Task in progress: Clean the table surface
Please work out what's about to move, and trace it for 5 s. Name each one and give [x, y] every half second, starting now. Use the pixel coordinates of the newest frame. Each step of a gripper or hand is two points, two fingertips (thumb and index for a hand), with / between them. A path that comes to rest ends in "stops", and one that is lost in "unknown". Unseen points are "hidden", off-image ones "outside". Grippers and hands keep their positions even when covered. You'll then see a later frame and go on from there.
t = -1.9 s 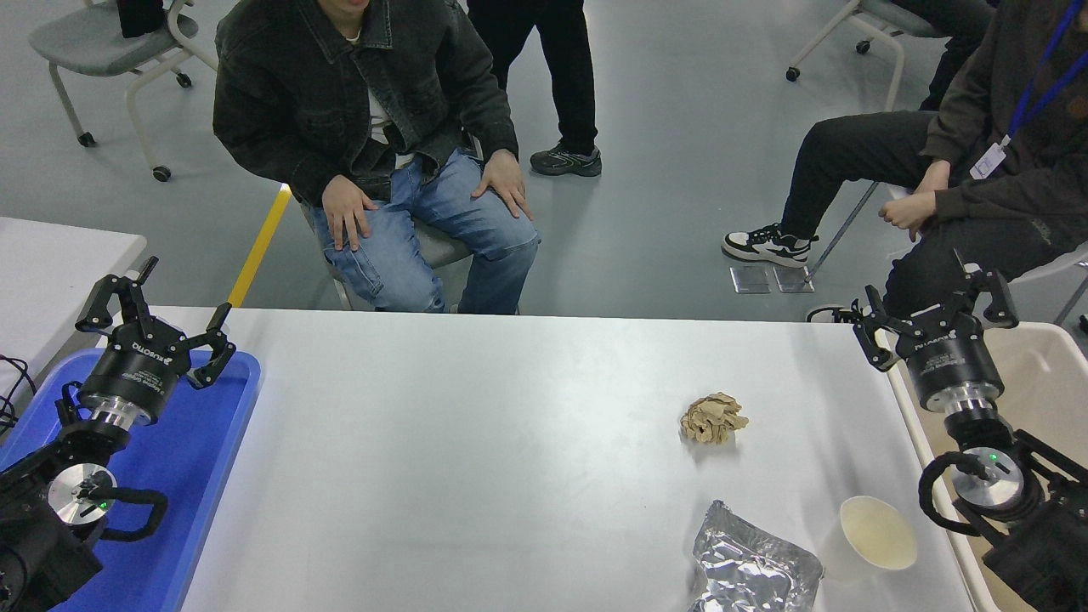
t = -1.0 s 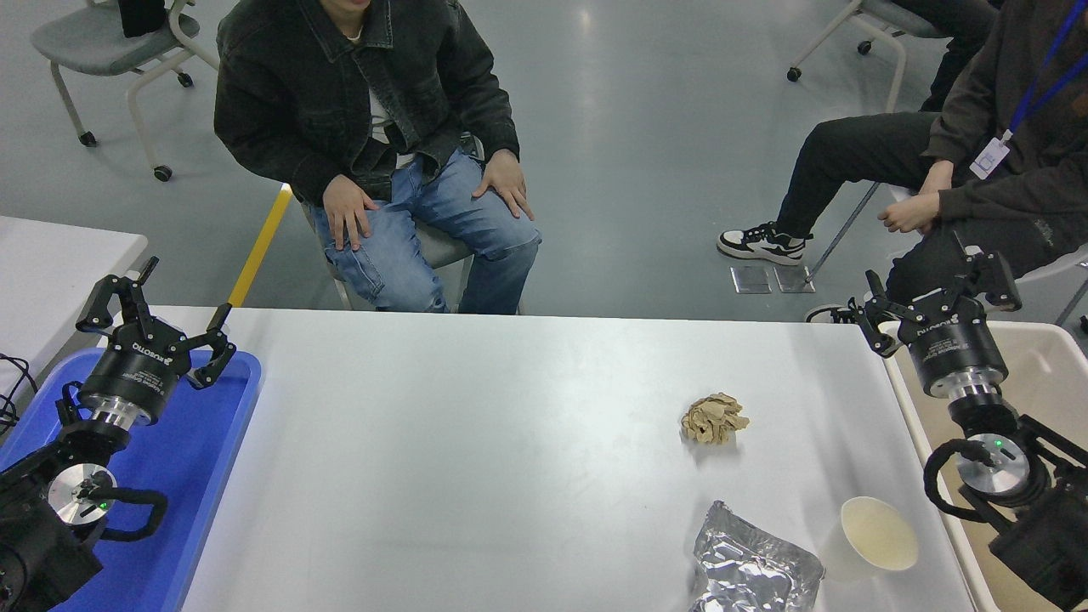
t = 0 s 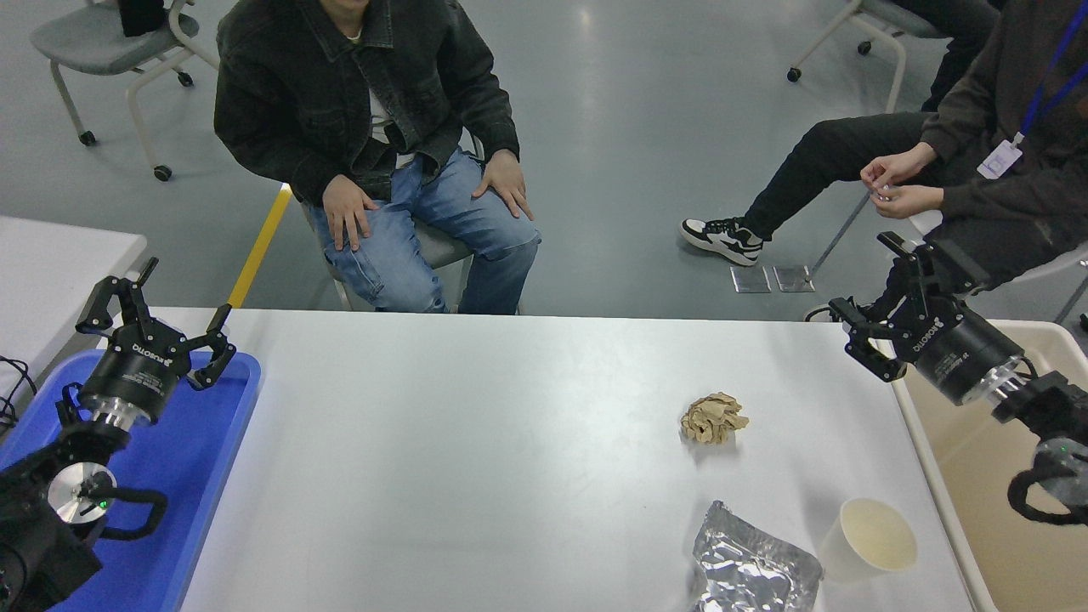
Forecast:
white paper cup: [869, 539] [869, 539] [869, 539] [869, 539] [869, 539] [869, 539] [869, 539] [869, 540] [880, 541] [893, 501] [923, 426]
robot's right gripper: [881, 233]/[835, 294] [830, 310]/[831, 369] [814, 425]/[848, 462] [843, 462]/[889, 489] [898, 490]/[966, 499] [885, 515]/[952, 522] [870, 538]/[929, 543] [877, 542]/[915, 543] [896, 545]/[896, 545] [906, 504]/[906, 504] [934, 424]/[934, 424]

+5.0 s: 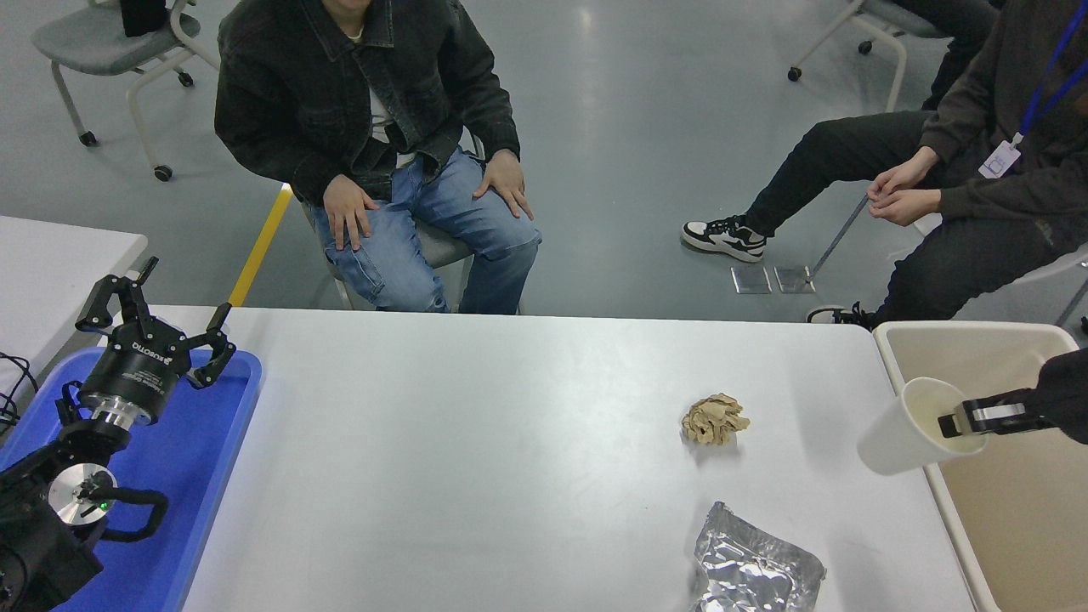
white paper cup: [920, 428] [966, 390] [1009, 365] [1033, 374] [1039, 403] [1049, 425] [1053, 441] [1051, 445] [1012, 480] hidden hidden
robot's right gripper: [931, 429]/[931, 429] [977, 388]/[977, 388] [1032, 365]/[1032, 365] [1055, 378]/[1055, 378] [1064, 409]/[1064, 409] [1082, 439]/[1082, 439] [1086, 453]/[1086, 453] [1086, 453]/[1086, 453] [1050, 456]/outside [1056, 437]/outside [1080, 426]/outside

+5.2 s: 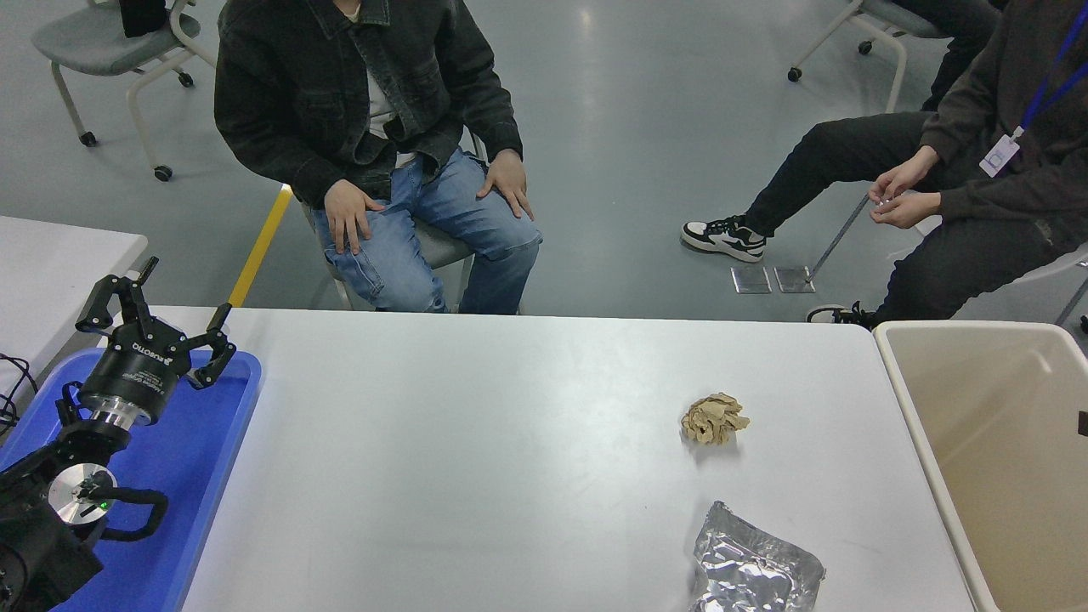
right hand of person in jeans: [478, 195]/[519, 216] [490, 176]/[513, 194] stops
right hand of person with lanyard: [879, 206]/[872, 216] [902, 201]/[902, 210] [913, 185]/[918, 195] stops
robot's right gripper: outside [1050, 361]/outside [1040, 292]/[1054, 352] [1033, 220]/[982, 281] [973, 214]/[911, 268] [904, 239]/[843, 289] [900, 254]/[849, 307] [897, 242]/[850, 298] [799, 297]/[796, 352] [776, 406]/[816, 430] [791, 506]/[847, 504]

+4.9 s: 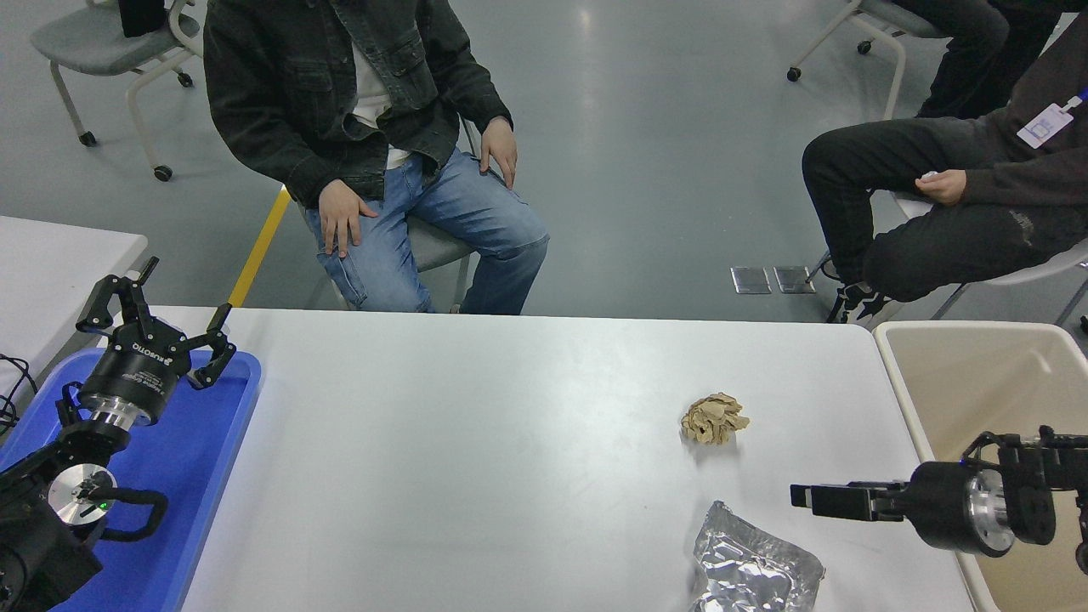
crumpled aluminium foil tray: [753, 576] [753, 576] [753, 576] [753, 576] [753, 576] [753, 576] [753, 576] [760, 573] [797, 559] [861, 518] [927, 455]
left hand of person with lanyard: outside outside outside outside outside outside [1045, 78]/[1034, 87] [990, 130]/[975, 138] [940, 167]/[923, 173] [918, 173]/[904, 179] [916, 174]/[903, 181]
robot's right gripper: [785, 493]/[839, 492] [822, 570]/[887, 588] [807, 578]/outside [780, 584]/outside [761, 580]/outside [767, 587]/outside outside [787, 606]/[787, 606] [824, 588]/[824, 588] [899, 522]/[899, 522] [960, 452]/[960, 452]

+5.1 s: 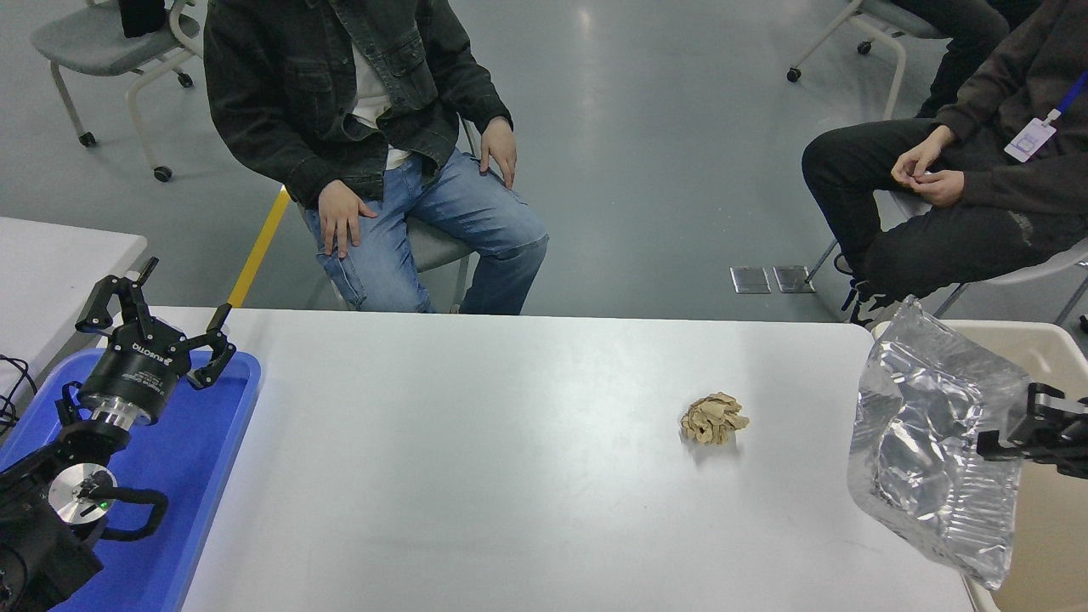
crumpled aluminium foil tray: [940, 442] [991, 371] [1008, 356] [1020, 362] [1034, 381] [1048, 403] [1052, 422] [1050, 433] hidden hidden hidden
robot's right gripper: [971, 440]/[971, 440] [1020, 386]/[1020, 386] [1050, 371]/[1050, 371] [1065, 382]/[1065, 382] outside outside outside outside outside outside outside

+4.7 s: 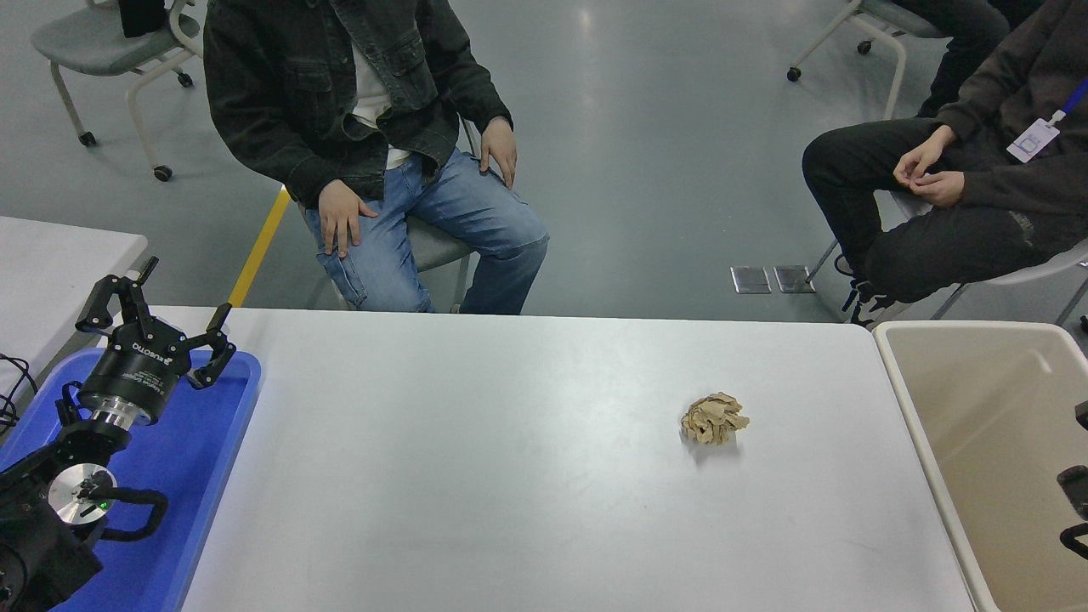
robot's right gripper: outside [1056, 365]/[1084, 429] [991, 315]/[967, 377] [953, 240]/[895, 291] [923, 252]/[860, 292] [887, 259]/[831, 301] [880, 251]/[827, 295] [836, 242]/[794, 295] [781, 272]/[757, 335] [764, 340]/[754, 408] [714, 358]/[714, 426]

